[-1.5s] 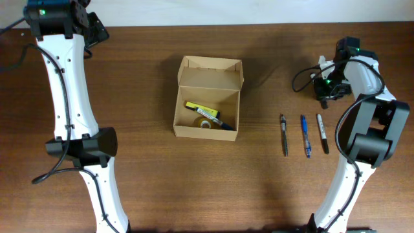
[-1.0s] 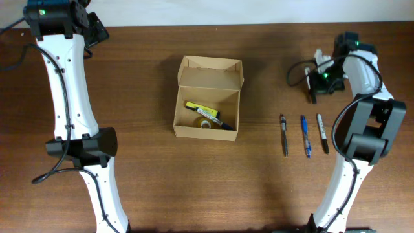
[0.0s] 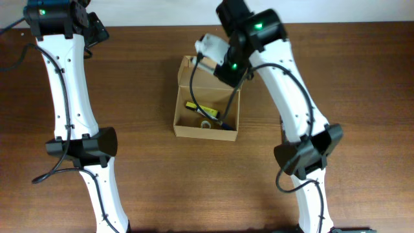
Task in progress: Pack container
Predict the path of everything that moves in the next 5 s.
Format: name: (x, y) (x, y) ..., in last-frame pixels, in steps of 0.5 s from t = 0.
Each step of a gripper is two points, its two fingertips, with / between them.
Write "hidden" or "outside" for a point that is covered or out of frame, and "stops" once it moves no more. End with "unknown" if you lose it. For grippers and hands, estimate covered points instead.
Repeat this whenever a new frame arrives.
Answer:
black pen: (284, 135) (284, 135) (284, 135) (284, 135) (284, 135) (284, 135) (285, 135) (287, 135) (279, 113) hidden (210, 111)
robot's right gripper: (222, 79)/(222, 78) (219, 115)/(219, 115) (215, 120)/(218, 112) (259, 60)/(272, 50) (296, 105)/(314, 104) (280, 130)/(292, 130) (281, 134)/(293, 135) (288, 135)/(288, 135) (278, 114)/(278, 114) (228, 86)/(228, 86) (208, 109)/(208, 109)

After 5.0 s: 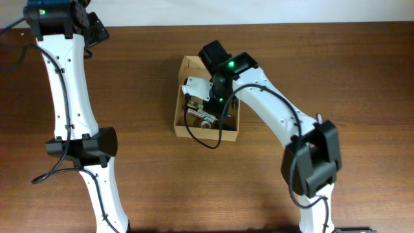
blue pen: hidden hidden hidden hidden (305, 136) (305, 136) (305, 136) (305, 136) (305, 137) (298, 100) (269, 86)
robot's right gripper: (208, 109)/(208, 109) (206, 123)/(207, 120) (196, 101)/(201, 92) (234, 68)/(246, 60) (298, 97)/(313, 92) (302, 130)/(319, 128) (300, 130)/(315, 131) (297, 134)/(309, 134) (304, 133)/(304, 133) (309, 95)/(310, 95) (228, 76)/(228, 76)

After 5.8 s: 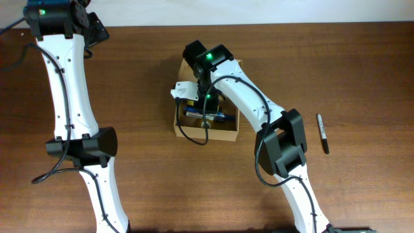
grey marker with black cap: (322, 134) (322, 134) (322, 134) (322, 134) (322, 134) (322, 134) hidden hidden hidden hidden (205, 114)
robot's right gripper: (201, 113)/(202, 111) (201, 112)/(205, 101) (281, 37)/(297, 26) (329, 108)/(346, 109) (321, 127)/(337, 126) (319, 128)/(334, 127) (321, 127)/(322, 127) (311, 106)/(312, 106) (219, 64)/(219, 64) (191, 110)/(191, 110) (198, 109)/(198, 109)

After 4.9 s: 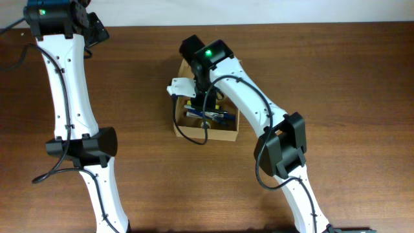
grey marker with black cap: (204, 112) (206, 119) (210, 120) stops
robot's left gripper: (60, 55)/(94, 38) (60, 55)/(94, 38) (60, 55)/(94, 38) (69, 49)/(101, 32) (122, 34)/(125, 33) (166, 68)/(166, 68) (185, 75)/(185, 75) (189, 72)/(189, 72) (191, 64)/(191, 64) (191, 58)/(191, 58) (185, 57)/(185, 57)
robot's right gripper: (198, 109)/(198, 109) (200, 122)/(200, 120) (196, 113)/(200, 103) (205, 38)/(210, 33) (279, 29)/(279, 29) (269, 71)/(269, 71) (253, 88)/(253, 88) (237, 75)/(237, 75) (242, 72)/(242, 72) (237, 67)/(237, 67) (232, 77)/(232, 77)

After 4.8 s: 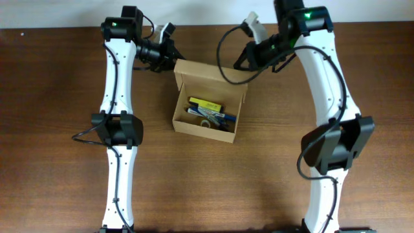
cardboard box with hinged lid: (210, 101) (207, 110) stops
robot's left gripper: (189, 62)/(189, 62) (178, 45)/(178, 45) (174, 53)/(174, 53) (170, 87)/(170, 87) (179, 110)/(179, 110) (180, 111)/(180, 111) (177, 83)/(177, 83) outside outside stops
robot's right gripper: (235, 68)/(235, 68) (228, 90)/(228, 90) (232, 94)/(232, 94) (236, 90)/(236, 90) (235, 114)/(235, 114) (233, 112)/(233, 112) (242, 65)/(242, 65) outside outside outside outside

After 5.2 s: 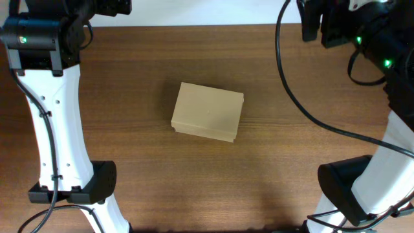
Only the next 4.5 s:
robot's left gripper: outside outside outside outside outside outside outside outside (81, 40)/(130, 49) (77, 123)/(124, 126)
robot's right gripper: (297, 2)/outside (335, 30)/(400, 11) (336, 118)/(391, 109) (306, 155)/(347, 150) (293, 152)/(329, 148) (287, 152)/(321, 148) stops

